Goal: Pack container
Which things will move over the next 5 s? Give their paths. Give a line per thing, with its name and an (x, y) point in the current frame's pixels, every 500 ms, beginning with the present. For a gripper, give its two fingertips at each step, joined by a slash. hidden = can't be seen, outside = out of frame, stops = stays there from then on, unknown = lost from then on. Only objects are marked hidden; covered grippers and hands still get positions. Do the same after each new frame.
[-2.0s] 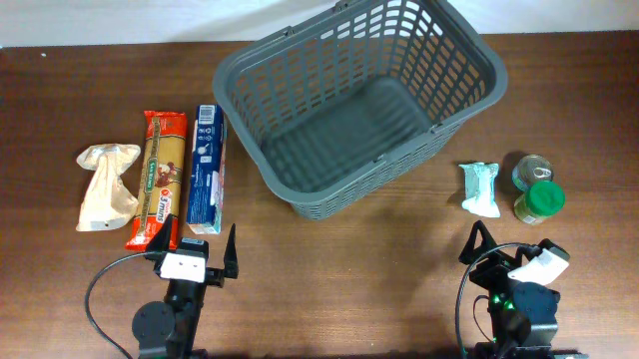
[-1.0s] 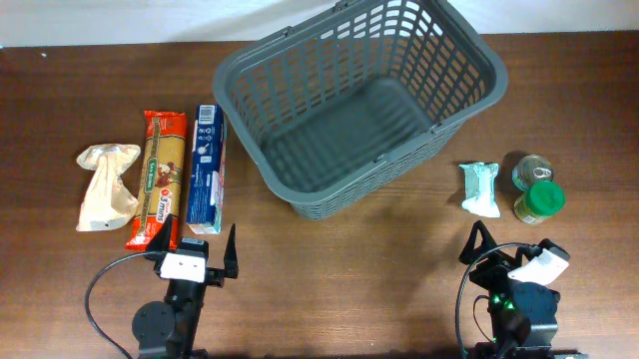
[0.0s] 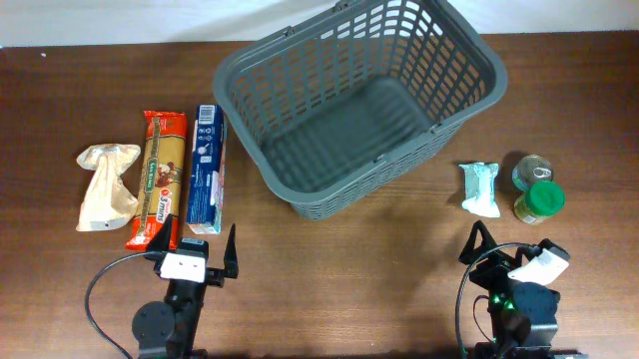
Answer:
grey plastic basket: (359, 108) (359, 108) (359, 108) (359, 108) (359, 108) (359, 108) (358, 107) (356, 101) (353, 87) (354, 88) (353, 80)
robot's left gripper: (178, 217)/(231, 225) (181, 218)/(235, 228) (147, 203)/(210, 212) (138, 189)/(203, 195) (137, 196)/(202, 201) stops
robot's right gripper: (480, 224)/(518, 246) (471, 223)/(509, 240) (505, 186)/(562, 206) (510, 59)/(581, 66) (454, 50)/(504, 38) (451, 44)/(502, 27) (456, 49)/(492, 38) (464, 51)/(474, 49) (468, 64)/(473, 63) (469, 84)/(475, 83) (465, 89)/(470, 89)

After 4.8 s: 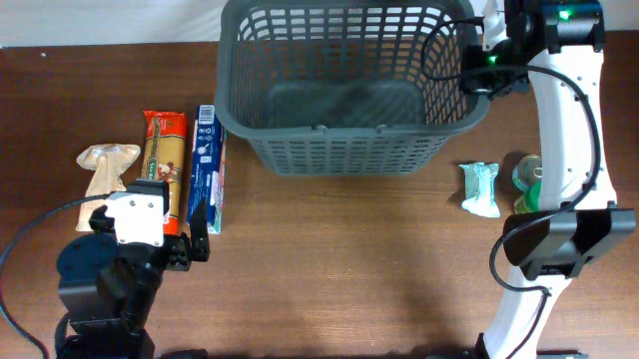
long blue box: (207, 169) (207, 169) (207, 169) (207, 169) (207, 169) (207, 169) (207, 169) (207, 169) (207, 169) (203, 169) (155, 70)
robot's left gripper: (137, 196)/(202, 201) (137, 196)/(202, 201) (137, 196)/(202, 201) (137, 196)/(202, 201) (137, 196)/(202, 201) (126, 197)/(192, 199) (127, 173)/(193, 175) (157, 168)/(205, 164) (179, 177)/(223, 175) (200, 188)/(209, 188) (152, 93)/(159, 94)
robot's right gripper: (465, 88)/(470, 88) (469, 90)/(474, 91) (474, 88)/(479, 89) (474, 80)/(479, 80) (450, 71)/(495, 71) (563, 33)/outside outside (608, 88)/outside (609, 89)/outside stops

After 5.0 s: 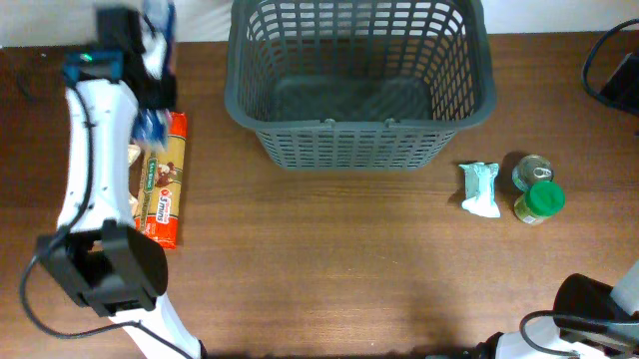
long blue box: (155, 70) hidden (371, 44) (358, 58) (347, 71) (344, 79) (340, 87) stops
orange spaghetti packet: (159, 181) (159, 181) (159, 181) (159, 181) (159, 181) (159, 181) (159, 181) (159, 181) (157, 177) (150, 132) (209, 48)
robot's left gripper: (152, 93)/(159, 94) outside (344, 42)/(345, 50) (321, 59)/(322, 66) (324, 54)/(331, 85) outside/(321, 45) (60, 100)/(127, 105) (138, 183)/(182, 182) (148, 184)/(182, 185) (161, 175)/(163, 175) outside

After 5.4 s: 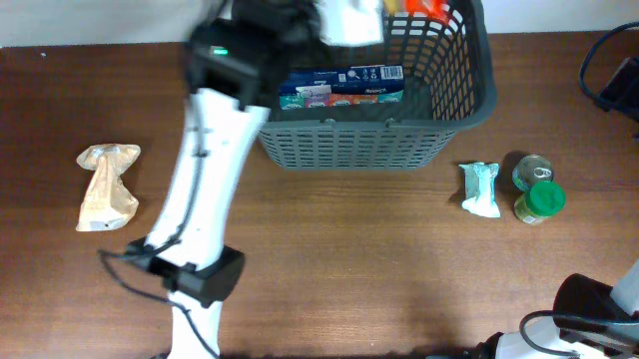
orange spaghetti packet: (344, 4) (352, 69) (351, 94) (350, 107) stops
beige paper bag: (108, 188) (108, 188) (108, 188) (108, 188) (108, 188) (108, 188) (108, 188) (113, 186) (184, 151) (271, 109) (357, 66)
robot's left gripper: (338, 7)/(339, 10) (345, 89)/(345, 91) (348, 90)/(351, 104) (324, 18)/(348, 70) (31, 63)/(104, 78) (86, 176)/(129, 175) (93, 179)/(133, 179) (113, 190)/(128, 190) (84, 126)/(84, 126) outside (367, 53)/(367, 54)

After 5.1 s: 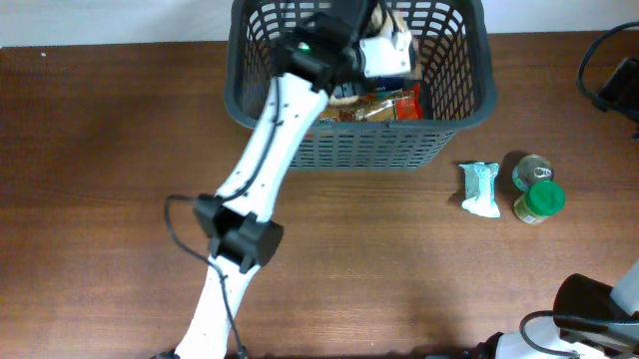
beige paper bag: (374, 58) (379, 106) (371, 132) stops
green-lidded jar: (539, 202) (539, 202) (539, 202) (539, 202) (539, 202) (539, 202) (539, 202) (539, 202) (539, 202) (539, 202) (572, 133)
robot's left gripper: (368, 68)/(369, 69) (377, 108)/(377, 109) (370, 60)/(385, 107) outside (53, 80)/(115, 73) (81, 122)/(136, 113) stops
robot's right gripper: (600, 94)/outside (598, 94)/outside (598, 94)/outside (617, 106)/outside outside (572, 175)/(615, 206) (534, 183)/(573, 211) (532, 178)/(569, 205) (522, 187)/(556, 212) (527, 197)/(545, 211) (562, 159)/(584, 174)

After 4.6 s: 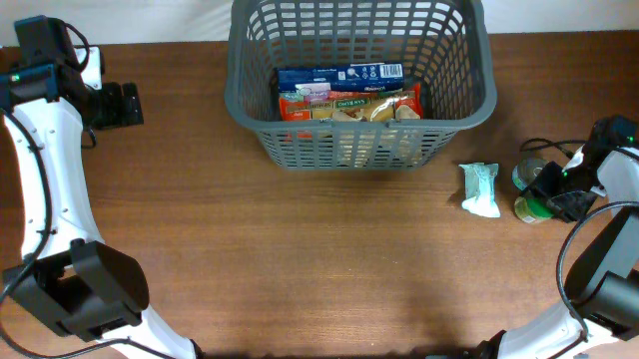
green-lidded jar: (539, 202) (580, 116) (540, 55) (431, 63) (414, 101) (418, 104) (423, 106) stops
robot's right gripper: (526, 197)/(545, 212) (585, 136)/(608, 152) (504, 55)/(535, 53) (411, 65)/(436, 64) (404, 101)/(427, 102) (397, 106)/(436, 108) (498, 1)/(565, 1) (622, 100)/outside (527, 155)/(564, 180) (515, 165)/(547, 188) (517, 168)/(541, 185)

